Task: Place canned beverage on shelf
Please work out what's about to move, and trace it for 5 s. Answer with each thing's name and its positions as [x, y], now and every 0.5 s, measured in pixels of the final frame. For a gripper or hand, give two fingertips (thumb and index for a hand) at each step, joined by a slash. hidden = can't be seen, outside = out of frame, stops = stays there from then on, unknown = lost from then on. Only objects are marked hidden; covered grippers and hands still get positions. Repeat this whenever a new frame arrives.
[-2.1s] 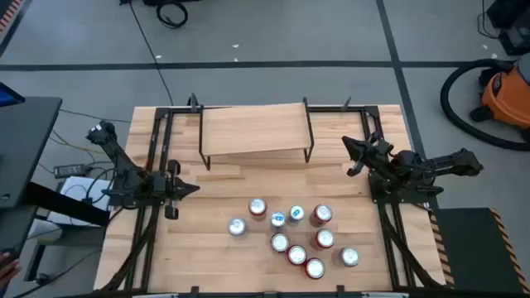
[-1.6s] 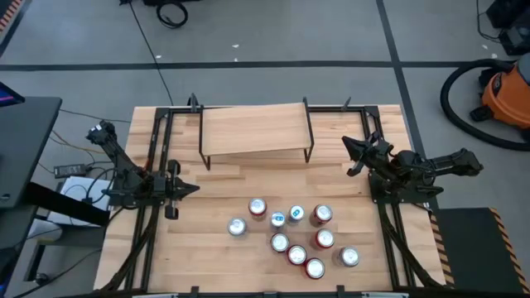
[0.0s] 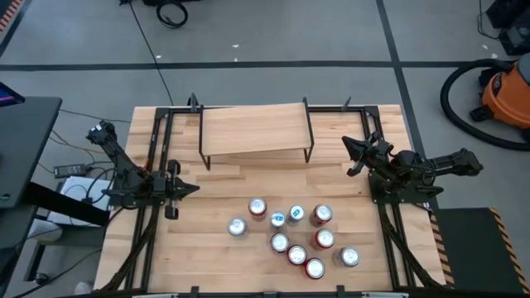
robot's left gripper: [200, 189]/[200, 189] [200, 189]/[200, 189] [200, 189]/[200, 189] [195, 173]/[195, 173] [188, 160]/[188, 160] [168, 161]/[168, 161] [184, 165]/[184, 165] [206, 165]/[207, 172] stops
robot's right gripper: [343, 136]/[343, 136] [343, 136]/[343, 136] [343, 136]/[343, 136] [345, 135]/[345, 135] [350, 132]/[350, 132] [349, 143]/[349, 143] [331, 153]/[331, 153] [308, 160]/[308, 160] [304, 179]/[305, 173] [300, 205]/[302, 192] [275, 215]/[274, 198]

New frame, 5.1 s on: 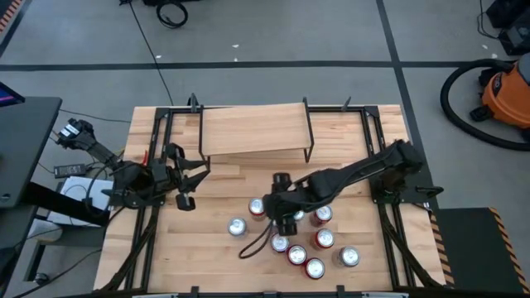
red Fanta can: [258, 209] hidden hidden hidden hidden hidden hidden [279, 147] [283, 134] [288, 116] [287, 106]
robot's left gripper: [208, 162]/[211, 170] [201, 167]/[204, 175] [201, 167]/[205, 176] [202, 167]/[205, 176] [202, 167]/[205, 176] [202, 167]/[205, 176] [202, 167]/[205, 176] [202, 167]/[205, 176] [203, 161]/[207, 169] [205, 155]/[210, 163] [205, 146]/[211, 153]
robot's right gripper: [270, 217]/[268, 200] [261, 222]/[255, 199] [254, 219]/[249, 197] [257, 220]/[252, 200] [257, 214]/[254, 196] [261, 205]/[257, 186] [268, 185]/[265, 165] [277, 160]/[275, 142] [282, 137]/[282, 120] [289, 117]/[290, 101] [286, 108]/[287, 93]

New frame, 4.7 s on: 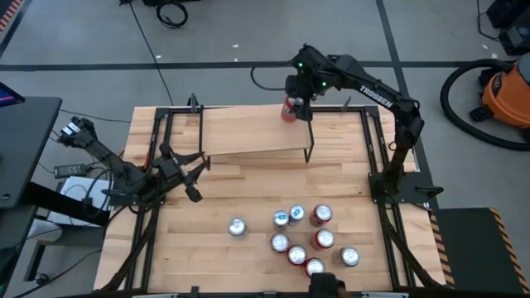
red Fanta can: [290, 109] [286, 104] [294, 100] stops
hand on the right: outside [334, 295]/[331, 276] [341, 288]/[339, 268] [341, 286]/[339, 266] [341, 285]/[338, 264] [340, 284]/[336, 262] [339, 284]/[335, 261] [338, 284]/[334, 260] [335, 284]/[331, 261] [325, 293]/[322, 273] outside
robot's right gripper: [290, 111]/[291, 95] [284, 107]/[285, 92] [291, 103]/[292, 88] [291, 103]/[292, 88] [292, 104]/[292, 90] [291, 105]/[292, 89] [289, 106]/[291, 90] [287, 105]/[289, 87] [284, 104]/[287, 86] [278, 102]/[279, 82] [272, 125]/[271, 104]

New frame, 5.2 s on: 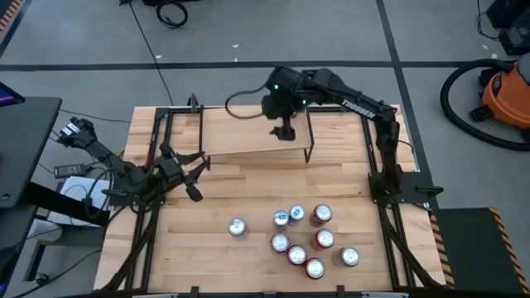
robot's right gripper: [270, 136]/[267, 114] [271, 159]/[267, 136] [272, 179]/[267, 155] [279, 200]/[273, 176] [286, 214]/[281, 188] [291, 216]/[287, 191] [294, 219]/[289, 196] [296, 223]/[292, 201] [299, 225]/[294, 203] stops

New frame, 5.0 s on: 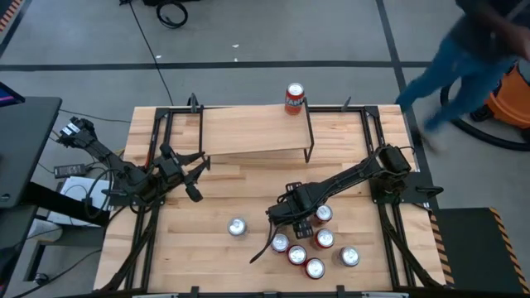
slim blue and silver can: hidden hidden hidden hidden hidden hidden [259, 148] [257, 134] [256, 117] [255, 110] [262, 116]
robot's left gripper: [206, 153]/[210, 160] [206, 153]/[210, 160] [206, 153]/[210, 160] [206, 153]/[210, 160] [206, 153]/[210, 160] [206, 153]/[210, 160] [206, 152]/[210, 159] [206, 149]/[211, 155] [208, 150]/[212, 157] [213, 149]/[217, 156] [231, 128]/[239, 140]
robot's right gripper: [298, 223]/[295, 205] [297, 217]/[295, 204] [293, 205]/[291, 191] [285, 194]/[284, 180] [278, 181]/[277, 167] [269, 167]/[268, 152] [266, 153]/[266, 138] [264, 138]/[264, 124] [260, 120]/[261, 105] [261, 115]/[261, 101] [267, 122]/[267, 108]

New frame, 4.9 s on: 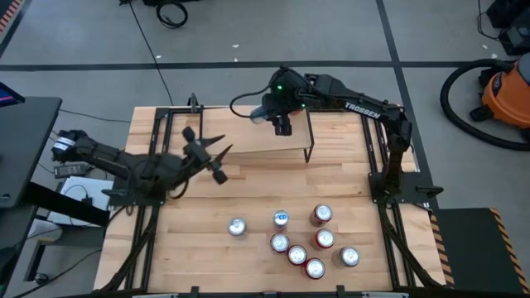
slim blue and silver can: [261, 114] [267, 123] [267, 123] [266, 123] [266, 122] [265, 122] [265, 121] [267, 116] [268, 103] [272, 97] [272, 92]
robot's left gripper: [227, 134]/[234, 144] [248, 118]/[256, 136] [258, 114]/[265, 131] [265, 112]/[272, 129] [265, 114]/[271, 129] [265, 115]/[271, 128] [265, 116]/[271, 129] [263, 111]/[269, 123] [263, 100]/[269, 113] [269, 96]/[273, 108] [271, 94]/[275, 105]
robot's right gripper: [267, 121]/[266, 107] [273, 128]/[271, 114] [273, 128]/[271, 114] [271, 130]/[270, 116] [270, 130]/[269, 115] [270, 130]/[269, 115] [269, 131]/[268, 113] [274, 120]/[274, 98] [284, 116]/[285, 93] [289, 124]/[291, 102] [293, 134]/[295, 112]

